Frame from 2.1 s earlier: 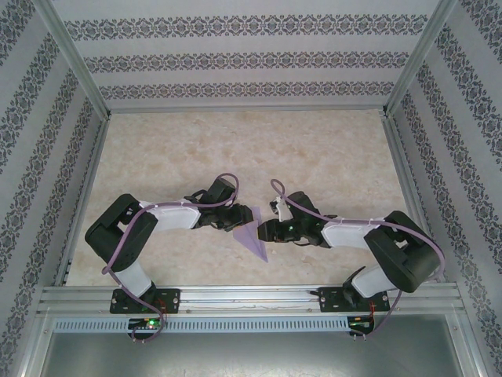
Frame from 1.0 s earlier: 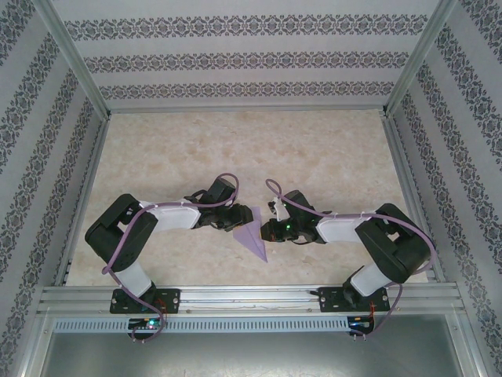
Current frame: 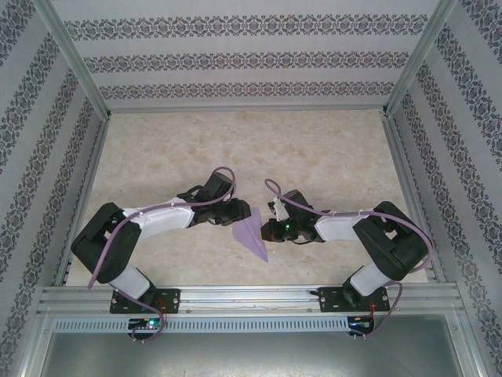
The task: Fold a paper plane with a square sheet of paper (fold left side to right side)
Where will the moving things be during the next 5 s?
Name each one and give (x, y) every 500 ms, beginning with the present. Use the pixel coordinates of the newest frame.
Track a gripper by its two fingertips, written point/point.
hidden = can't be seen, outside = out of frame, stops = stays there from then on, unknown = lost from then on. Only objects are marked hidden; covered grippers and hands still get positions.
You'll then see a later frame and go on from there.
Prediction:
robot's left gripper: (242, 217)/(249, 214) (252, 223)/(253, 222) stops
robot's right gripper: (261, 236)/(261, 236) (261, 237)/(261, 237) (261, 237)/(261, 237) (260, 236)/(261, 236) (261, 227)/(265, 228) (256, 244)/(256, 244) (259, 255)/(259, 255) (260, 257)/(260, 257) (260, 257)/(260, 257) (261, 258)/(261, 258) (266, 265)/(266, 265)

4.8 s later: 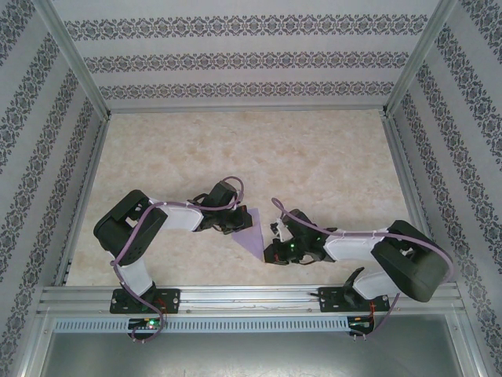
robot's left gripper: (252, 225)/(252, 225) (252, 225)/(252, 225) (252, 225)/(252, 225) (252, 225)/(252, 225) (251, 222)/(252, 221) (249, 228)/(249, 228) (254, 229)/(254, 229) (253, 230)/(253, 230) (250, 225)/(250, 225) (243, 213)/(243, 213) (232, 200)/(232, 200)
robot's right gripper: (263, 261)/(263, 261) (266, 260)/(266, 260) (255, 242)/(255, 242) (259, 246)/(259, 246) stops

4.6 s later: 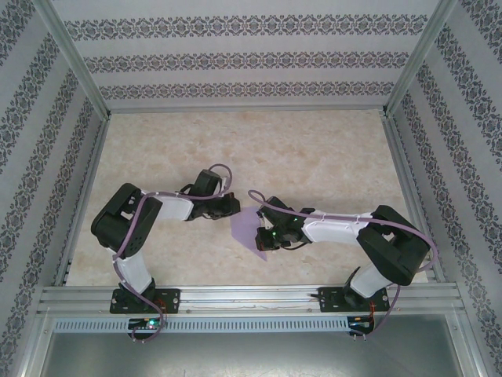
robot's left gripper: (240, 209)/(240, 209) (230, 196)/(230, 196) (248, 213)/(248, 213) (248, 220)/(248, 220) (248, 220)/(248, 220) (248, 220)/(248, 220) (248, 220)/(248, 220) (248, 220)/(248, 220) (248, 215)/(251, 214) (234, 184)/(243, 184) (212, 201)/(224, 201)
robot's right gripper: (261, 248)/(261, 248) (261, 247)/(261, 247) (261, 246)/(261, 246) (260, 246)/(260, 246) (259, 241)/(259, 241) (250, 234)/(250, 234) (250, 236)/(250, 236) (257, 249)/(257, 249) (266, 249)/(267, 250) (276, 229)/(287, 231) (270, 227)/(284, 229)

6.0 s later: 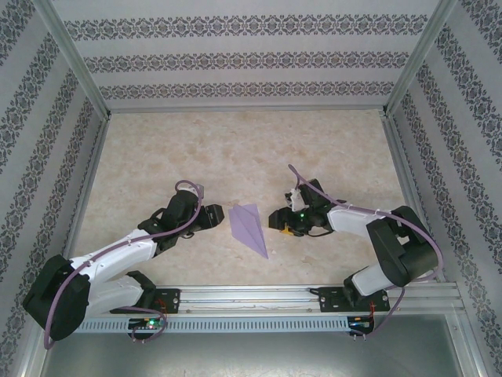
purple folded paper: (249, 228) (249, 228) (249, 228) (248, 221) (257, 193) (259, 184) (258, 182) (257, 180) (256, 179) (257, 181) (263, 185)
robot's left gripper: (210, 214)/(221, 212) (210, 214)/(221, 212) (210, 215)/(221, 212) (211, 212)/(223, 209) (234, 182)/(241, 181) (255, 183)/(261, 183) (260, 180)/(262, 180) (261, 179)/(261, 179) (254, 178)/(254, 178) (257, 178)/(257, 178) (262, 182)/(262, 182)
robot's right gripper: (266, 227)/(277, 231) (256, 223)/(266, 224) (248, 225)/(256, 225) (255, 220)/(255, 220) (272, 189)/(272, 189) (272, 182)/(272, 182) (271, 184)/(271, 184) (278, 184)/(279, 183) (297, 186)/(304, 189) (286, 198)/(292, 201) (270, 201)/(276, 205)

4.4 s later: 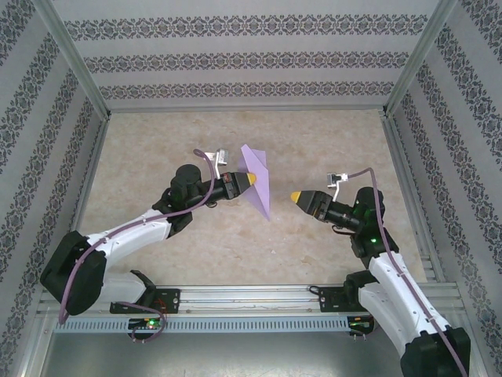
purple folded paper: (256, 180) (262, 185) (265, 186) (267, 187) (267, 186) (267, 185) (268, 187) (269, 190) (270, 199) (268, 209) (265, 219)
robot's left gripper: (255, 177)/(255, 177) (261, 181)/(261, 181) (265, 185)/(265, 185) (265, 184)/(265, 184) (266, 182)/(266, 182) (266, 182)/(266, 182) (266, 183)/(266, 183) (249, 180)/(253, 180) (192, 185)/(202, 183) (176, 194)/(188, 190) (194, 200)/(206, 197)
robot's right gripper: (291, 196)/(298, 200) (272, 201)/(279, 205) (270, 197)/(274, 199) (274, 192)/(280, 195) (271, 200)/(277, 204) (272, 199)/(275, 201) (274, 200)/(275, 200) (277, 204)/(277, 204) (280, 211)/(280, 211) (274, 220)/(277, 219) (260, 221)/(277, 215)

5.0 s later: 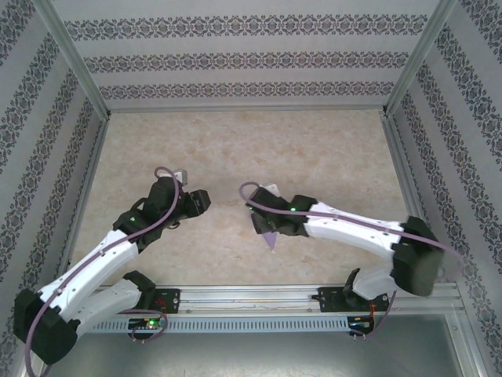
purple folded paper: (265, 219) (264, 216) (263, 217) (261, 218) (259, 218) (261, 222) (262, 225) (263, 226) stops
robot's left gripper: (194, 200)/(207, 197) (231, 209)/(243, 205) (247, 208)/(256, 203) (260, 203)/(260, 203) (252, 206)/(252, 206) (255, 209)/(255, 209) (255, 211)/(255, 211) (246, 211)/(251, 210) (244, 212)/(252, 216) (259, 240)/(268, 248) (255, 240)/(265, 249)
robot's right gripper: (260, 220)/(277, 215) (293, 213)/(317, 219) (300, 214)/(319, 224) (294, 214)/(307, 221) (275, 213)/(287, 219) (263, 215)/(271, 218) (265, 209)/(269, 210) (271, 209)/(271, 209) (274, 214)/(274, 214) stops

